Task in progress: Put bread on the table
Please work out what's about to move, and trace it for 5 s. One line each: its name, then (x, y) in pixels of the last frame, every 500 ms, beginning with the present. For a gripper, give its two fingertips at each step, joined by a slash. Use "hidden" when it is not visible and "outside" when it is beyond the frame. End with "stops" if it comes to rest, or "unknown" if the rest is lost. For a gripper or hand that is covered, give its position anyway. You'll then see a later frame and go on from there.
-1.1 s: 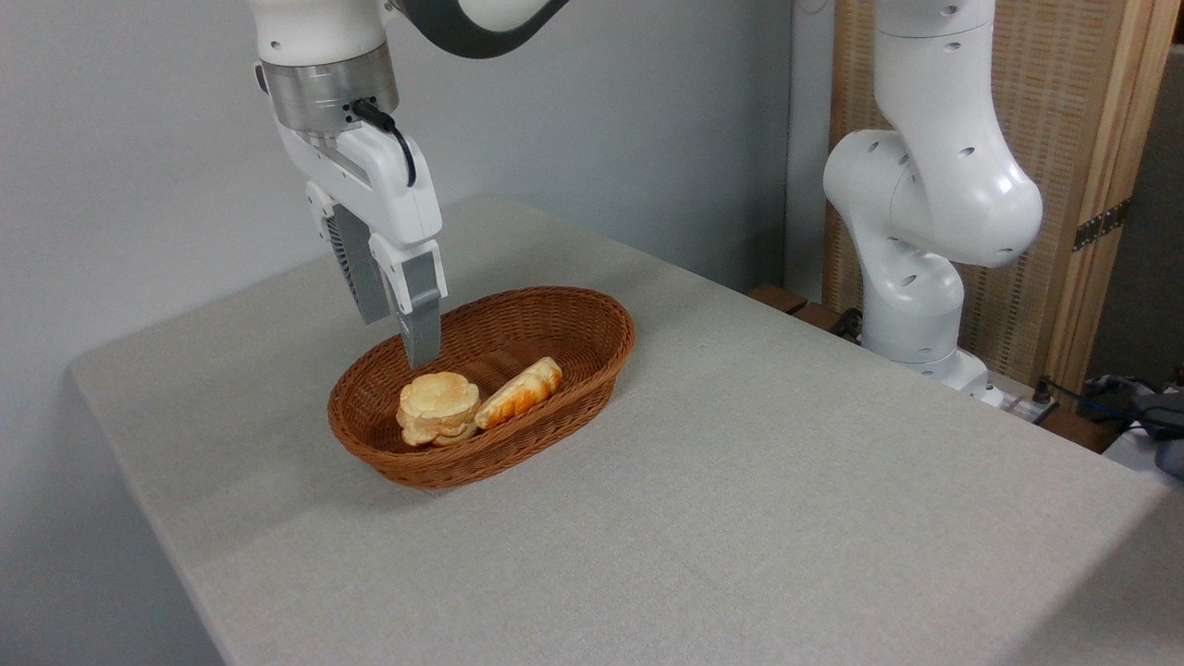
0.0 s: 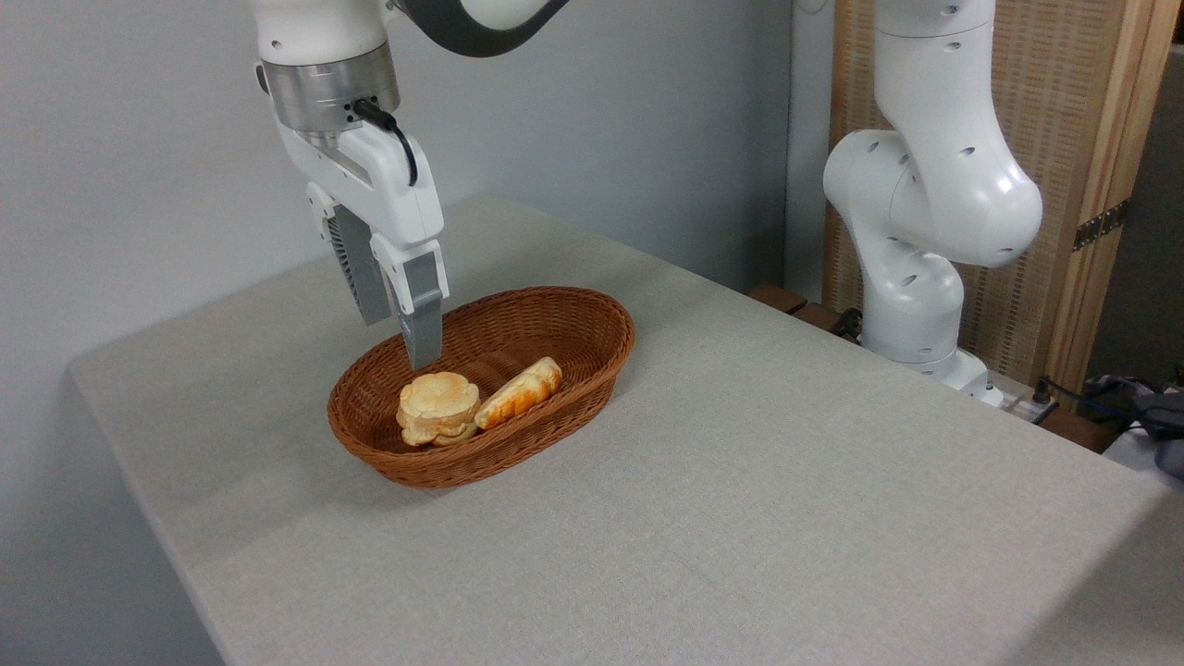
braided golden bread loaf: (518, 396) (518, 396) (518, 396) (518, 396) (518, 396) (518, 396) (517, 396) (511, 393) (508, 392) (503, 384) (497, 370)
robot gripper: (376, 318)/(426, 363) (425, 337)/(476, 373) (492, 353)/(542, 388) (490, 363)/(538, 400) (481, 372)/(525, 411) (481, 374)/(525, 412) (482, 375)/(522, 407) (488, 381)/(514, 401) (490, 382)/(511, 397) (485, 371)/(505, 384) (477, 352)/(494, 365)

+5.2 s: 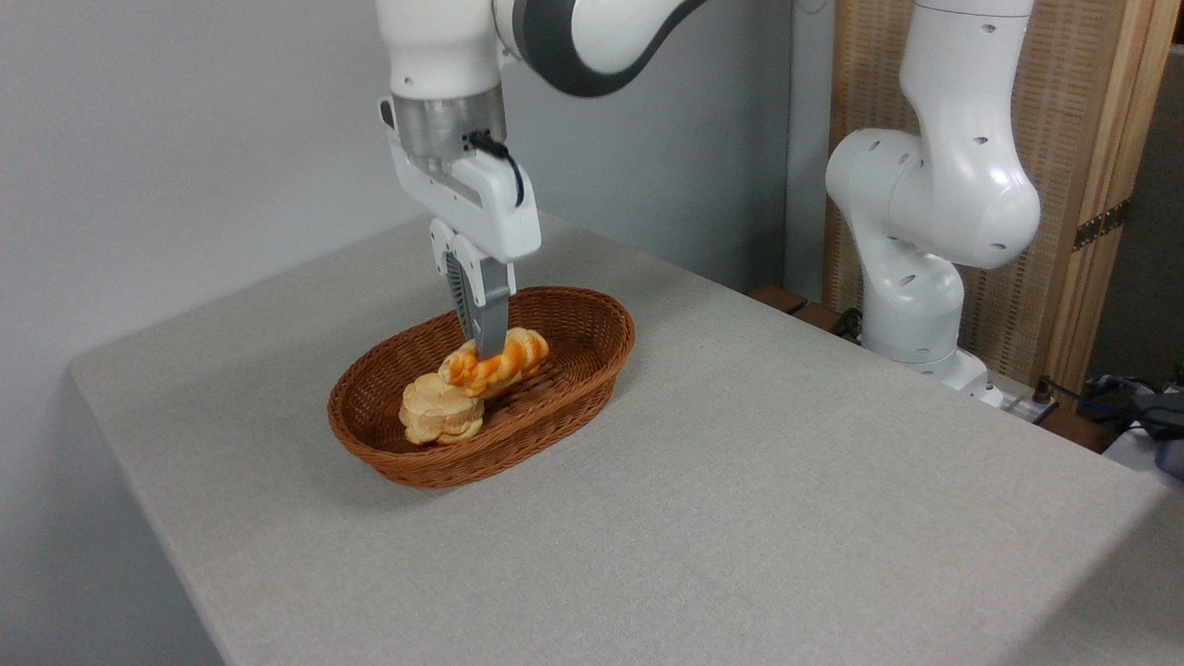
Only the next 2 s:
braided golden bread loaf: (494, 364) (528, 385) (562, 406) (598, 477) (636, 580)
robot gripper: (474, 344)/(490, 357) (507, 366)/(526, 380) (540, 387)/(561, 403) (527, 377)/(556, 403) (484, 346)/(525, 387)

